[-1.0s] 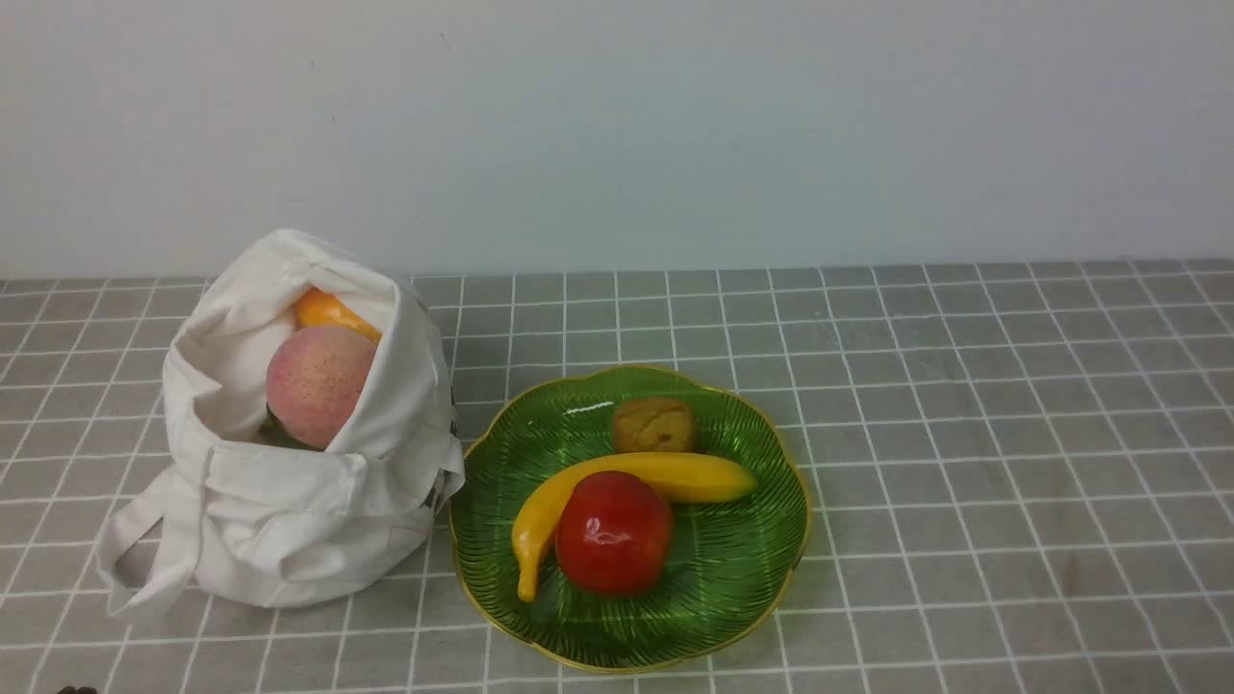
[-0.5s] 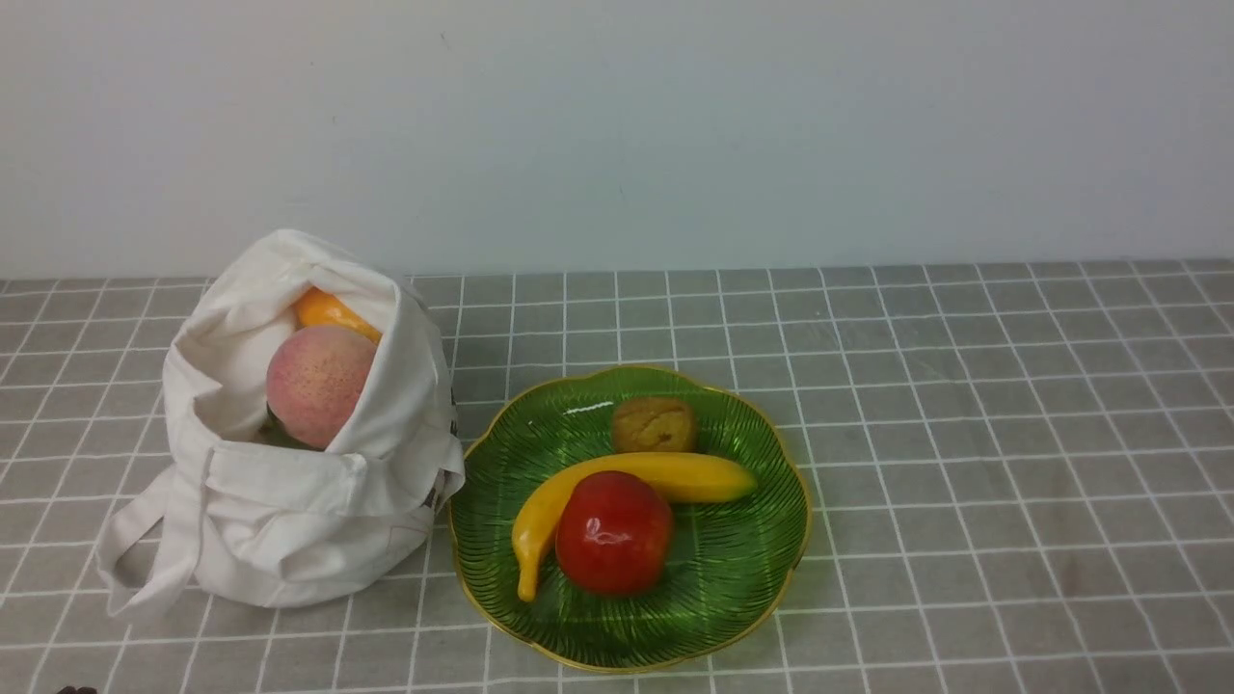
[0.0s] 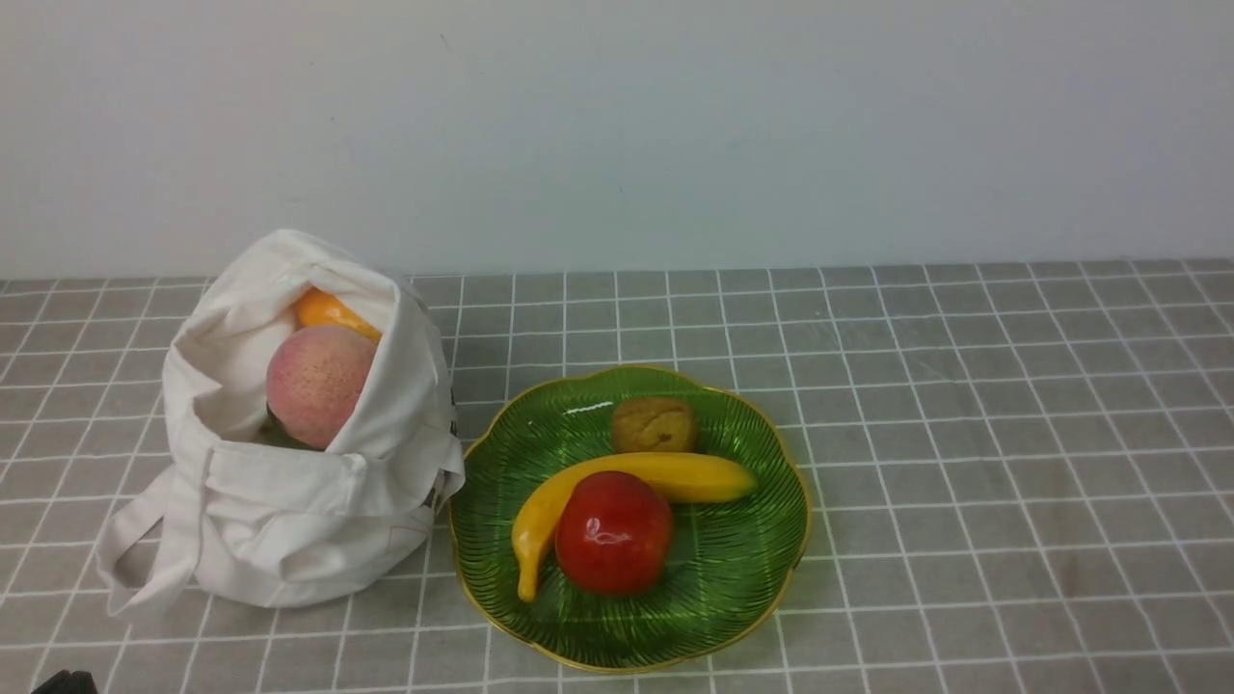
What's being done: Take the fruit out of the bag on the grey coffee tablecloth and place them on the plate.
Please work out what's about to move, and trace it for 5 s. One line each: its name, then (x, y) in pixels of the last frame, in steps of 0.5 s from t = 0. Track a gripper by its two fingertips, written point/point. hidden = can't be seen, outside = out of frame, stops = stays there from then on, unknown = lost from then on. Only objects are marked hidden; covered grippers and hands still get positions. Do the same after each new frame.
pink peach: (322, 386) (322, 386) (322, 386) (322, 386) (322, 386) (330, 397) (324, 392) (352, 309) (443, 292) (524, 391) (554, 423)
robot's left gripper: outside (29, 603)/(29, 603) outside (170, 370)/(170, 370) (259, 313)/(312, 323) (288, 353)/(371, 363) (307, 383)/(371, 390) (216, 212)/(294, 224) (467, 265)/(535, 294) (519, 354)/(574, 384) (510, 356)/(580, 390)

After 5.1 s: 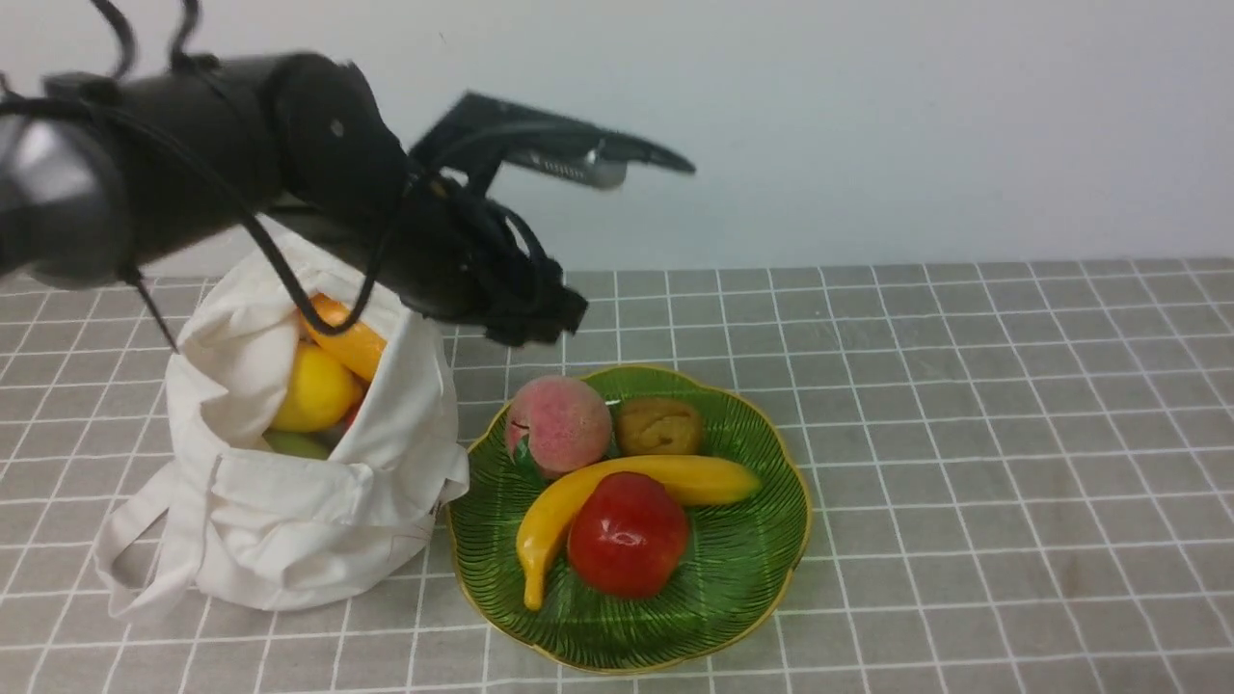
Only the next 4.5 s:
robot's left gripper: (511, 314)/(557, 332) outside outside outside (20, 664)/(20, 664) outside stops

